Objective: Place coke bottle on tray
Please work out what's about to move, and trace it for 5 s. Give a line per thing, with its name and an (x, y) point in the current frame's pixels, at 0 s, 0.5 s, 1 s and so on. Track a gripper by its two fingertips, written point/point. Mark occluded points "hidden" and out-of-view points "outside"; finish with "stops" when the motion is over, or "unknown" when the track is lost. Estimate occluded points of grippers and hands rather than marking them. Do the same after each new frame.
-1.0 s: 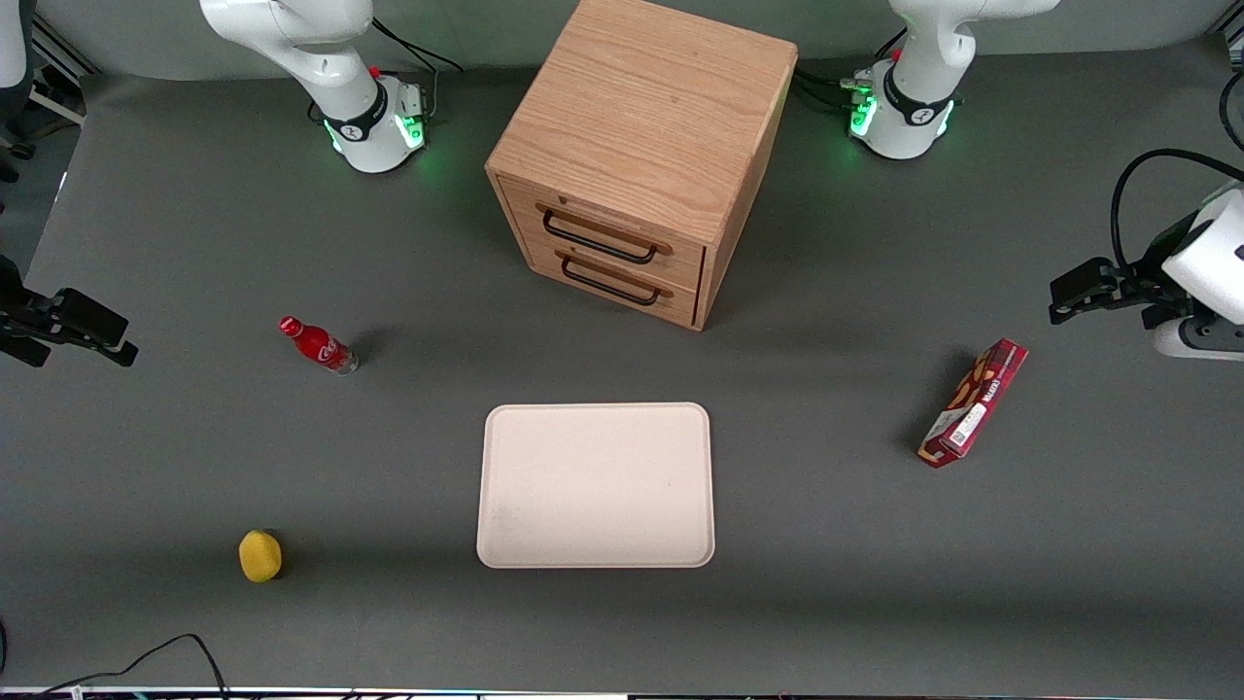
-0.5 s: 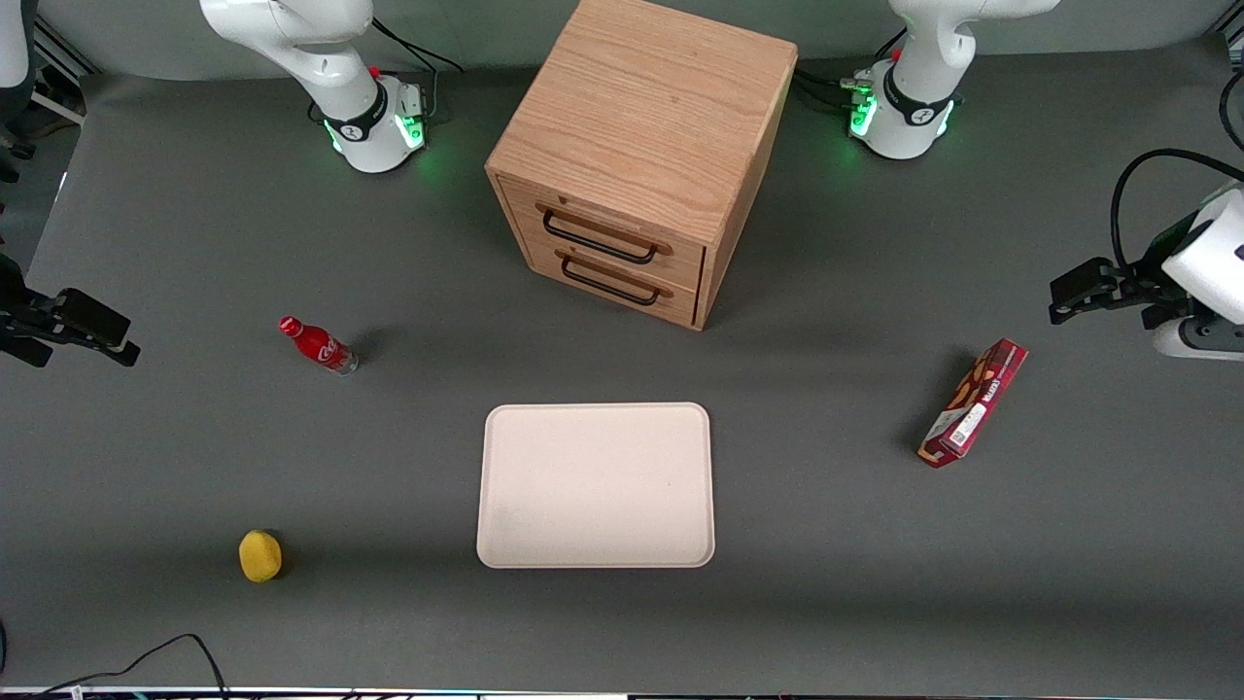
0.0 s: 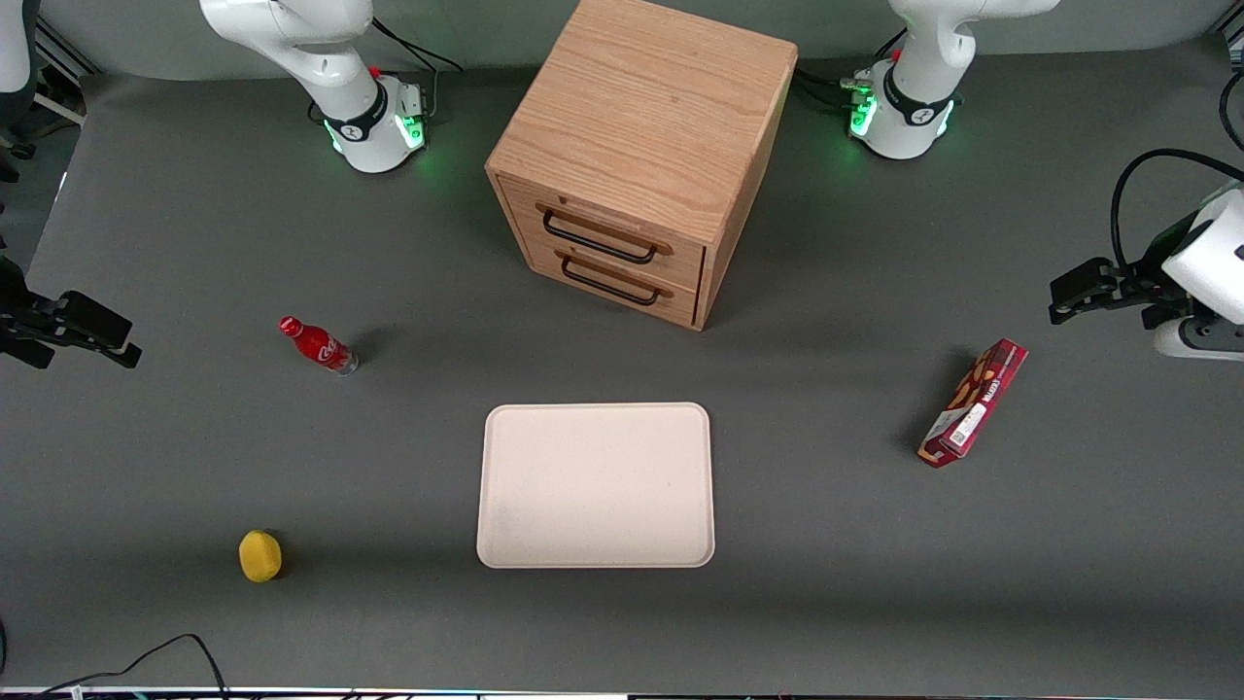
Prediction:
red coke bottle: (323, 348) (323, 348) (323, 348) (323, 348) (323, 348) (323, 348) (323, 348) (323, 348) (321, 348) (365, 360) (424, 417)
gripper: (55, 361)/(135, 361) (58, 364)/(137, 364) (68, 365)/(147, 365) (149, 376)/(219, 373) (247, 355)/(306, 351) (253, 344)/(307, 339) (250, 344)/(298, 340) (269, 339)/(310, 336) (282, 336)/(300, 335) (329, 346)/(347, 344) (353, 409)/(373, 410)

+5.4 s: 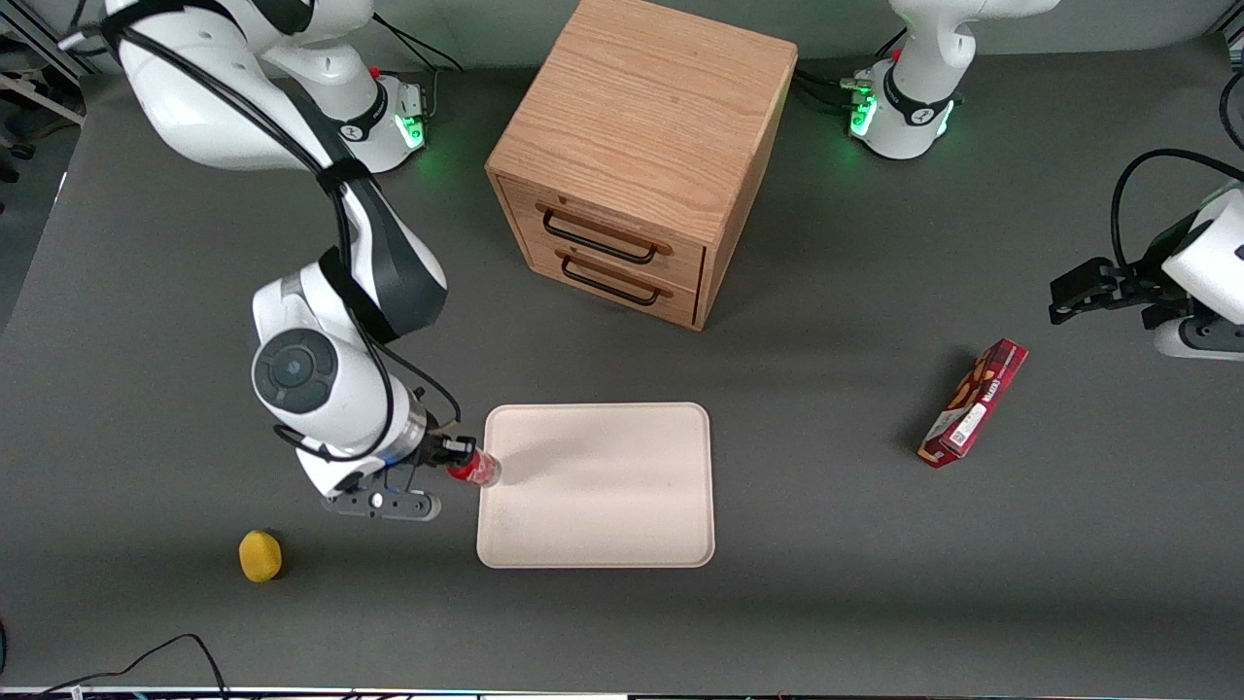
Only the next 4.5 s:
red coke bottle: (474, 467) (500, 502) (500, 515) stops
gripper: (438, 463)/(458, 464) (469, 491)/(489, 493) (471, 504)/(491, 506) (445, 504)/(502, 511) (390, 483)/(458, 493) (282, 438)/(357, 447) (133, 402)/(213, 405) (37, 317)/(117, 319) (44, 291)/(119, 297) (58, 295)/(133, 299)

